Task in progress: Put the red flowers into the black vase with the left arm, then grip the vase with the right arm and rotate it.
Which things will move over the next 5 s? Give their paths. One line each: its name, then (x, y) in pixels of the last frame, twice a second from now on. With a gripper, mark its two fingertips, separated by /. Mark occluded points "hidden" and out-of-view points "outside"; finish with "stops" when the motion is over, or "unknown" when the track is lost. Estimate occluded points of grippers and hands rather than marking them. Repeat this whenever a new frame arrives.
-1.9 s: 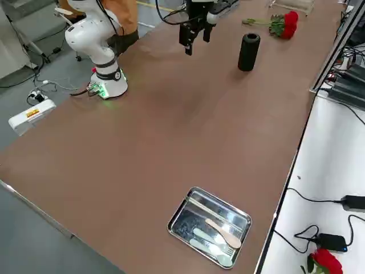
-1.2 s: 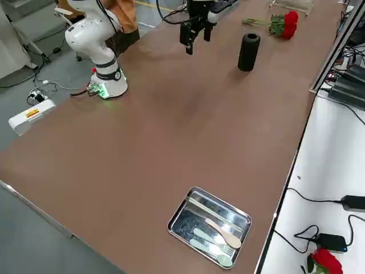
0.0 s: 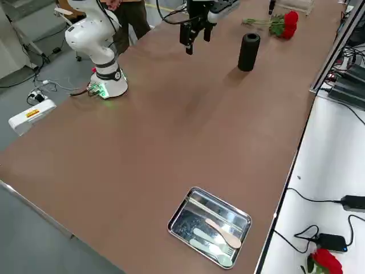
red rose bouquet: (278, 25) (278, 25) (278, 25) (279, 25) (280, 23) (284, 18) (287, 14) hidden hidden hidden hidden
robot's left gripper: (270, 13)/(272, 7) (267, 22)/(269, 16) (267, 24)/(268, 19) (266, 28)/(267, 23) (267, 27)/(267, 26) (269, 26)/(270, 25) (276, 14)/(276, 13) (286, 0)/outside outside outside outside

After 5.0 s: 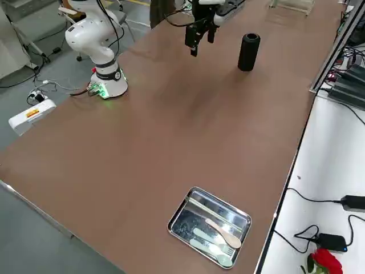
red rose bouquet: hidden (283, 0) (278, 0) (273, 0) (269, 0) stops
robot's left gripper: outside outside outside outside outside (266, 4)/(266, 3) (268, 4)/(267, 3) (271, 2)/(271, 2) (271, 2)/(271, 1) outside outside

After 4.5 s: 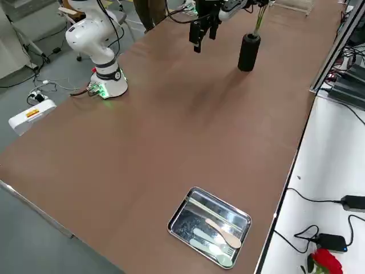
robot's left gripper: outside outside outside outside outside outside outside outside (271, 4)/(270, 4) (269, 14)/(268, 13) (267, 21)/(267, 21)

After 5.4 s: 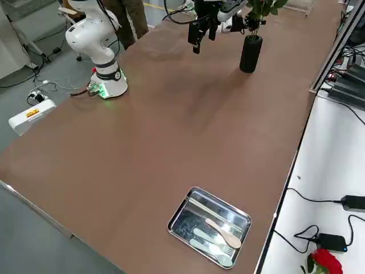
red rose bouquet: (263, 1) (262, 5) (261, 10) (263, 14) (264, 19) (265, 22) stops
robot's left gripper: (265, 23)/(265, 22) (263, 27)/(263, 26) (263, 28)/(261, 25) (259, 31)/(256, 24) (259, 31)/(256, 24) (253, 31)/(250, 23) (242, 19)/(239, 13) outside outside outside outside
robot's right gripper: (197, 52)/(211, 40) (196, 52)/(211, 41) (196, 53)/(210, 41) (196, 53)/(210, 41) (196, 53)/(210, 41) (195, 53)/(210, 42) (195, 53)/(209, 42) (196, 52)/(211, 40) (209, 53)/(220, 41) (222, 58)/(232, 44) (233, 46)/(243, 33)

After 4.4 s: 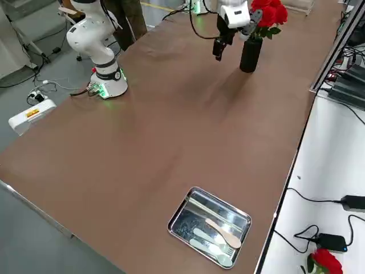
red rose bouquet: (265, 22) (265, 22) (265, 22) (265, 22) (265, 22) (265, 21) (266, 21) (265, 20) (263, 18) (258, 17) (252, 16)
robot's right gripper: (219, 59)/(229, 45) (232, 46)/(242, 33) (236, 50)/(246, 38) (239, 50)/(249, 38) (241, 50)/(250, 38) (244, 51)/(253, 38) (243, 52)/(252, 41) (246, 50)/(252, 42) (247, 48)/(250, 44) (246, 49)/(247, 47) (244, 51)/(244, 49)

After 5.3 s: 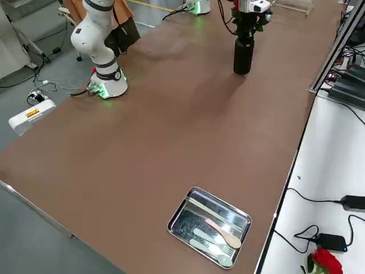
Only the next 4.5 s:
red rose bouquet: (249, 16) (245, 15) (244, 19) (245, 20) (245, 21) (247, 21) (249, 21) (251, 21) stops
black cylindrical vase: (244, 55) (244, 54) (244, 58) (245, 61) (246, 63) stops
robot's right gripper: (248, 50)/(247, 49) (251, 47)/(250, 47) (251, 52)/(250, 51) (252, 51)/(249, 50) (254, 51)/(250, 49) (255, 51)/(250, 49) (257, 52)/(251, 48) (259, 54)/(253, 48) stops

